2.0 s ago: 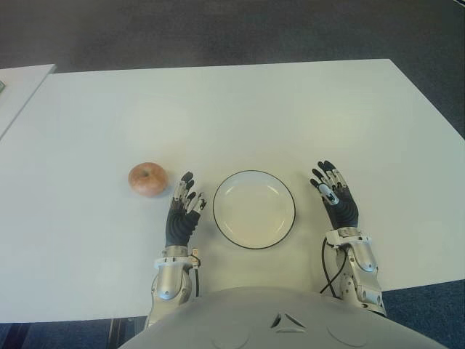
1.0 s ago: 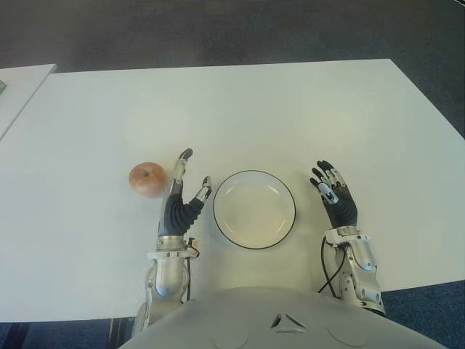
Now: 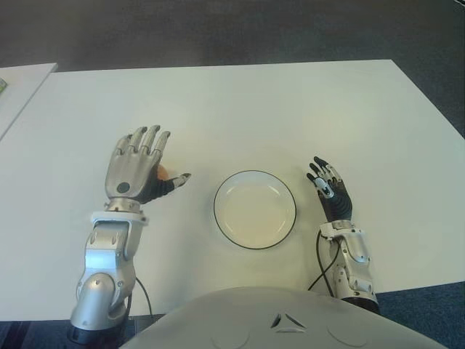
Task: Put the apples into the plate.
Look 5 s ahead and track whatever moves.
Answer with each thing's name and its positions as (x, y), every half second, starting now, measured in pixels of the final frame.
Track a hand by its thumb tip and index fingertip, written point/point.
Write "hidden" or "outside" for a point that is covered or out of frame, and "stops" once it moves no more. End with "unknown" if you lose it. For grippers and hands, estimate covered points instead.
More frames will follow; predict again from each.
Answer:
left robot hand: (190, 175)/(169, 132) (173, 178)/(160, 137) (162, 185)/(152, 145) (162, 189)/(153, 148) (166, 192)/(157, 152) (169, 191)/(159, 154) (173, 189)/(160, 153) (176, 188)/(162, 152) (175, 190)/(162, 156) stops

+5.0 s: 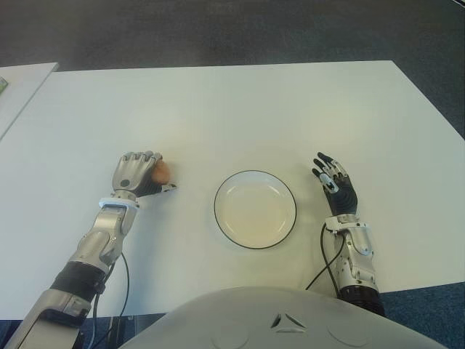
red apple: (152, 174) (153, 174) (152, 174) (154, 160) (179, 144) (219, 155) (251, 176) (262, 197) (261, 202) (257, 206) (256, 205)
left robot hand: (176, 187)/(161, 157) (177, 187)/(162, 157) (175, 186)/(161, 157) (180, 174)/(165, 142) (206, 163)/(192, 123) (242, 177)/(235, 132) (270, 202)/(269, 154) (278, 224)/(280, 176) (276, 229)/(279, 182) (273, 233)/(275, 188) (273, 231)/(274, 187)

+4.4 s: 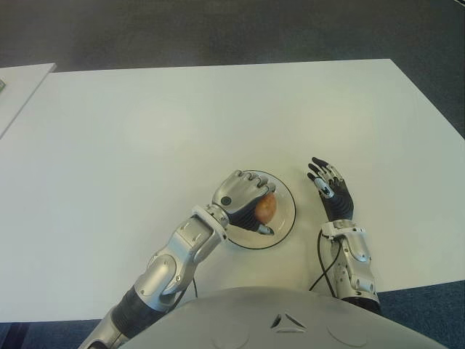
red apple: (257, 207) (256, 205) (256, 204) (255, 203) (254, 200) (253, 198) (254, 197) (262, 192) (266, 188) stops
left robot hand: (273, 233)/(275, 188) (273, 232)/(274, 187) (272, 230)/(274, 186) (272, 228)/(272, 184) (273, 225)/(269, 181) (274, 220)/(269, 178) (275, 217)/(268, 175) (275, 217)/(270, 172) (272, 217)/(269, 169) (259, 212)/(251, 168) (240, 203)/(224, 168)

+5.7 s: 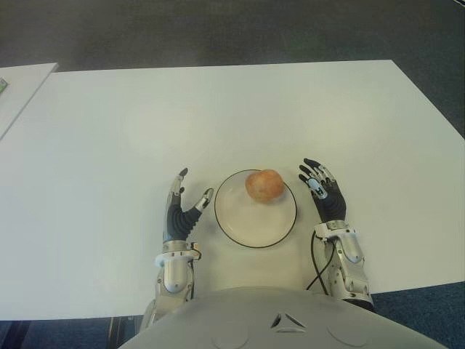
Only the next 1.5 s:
left robot hand: (212, 190)/(187, 169) (213, 191)/(197, 173) (215, 193)/(204, 177) (216, 196)/(201, 176)

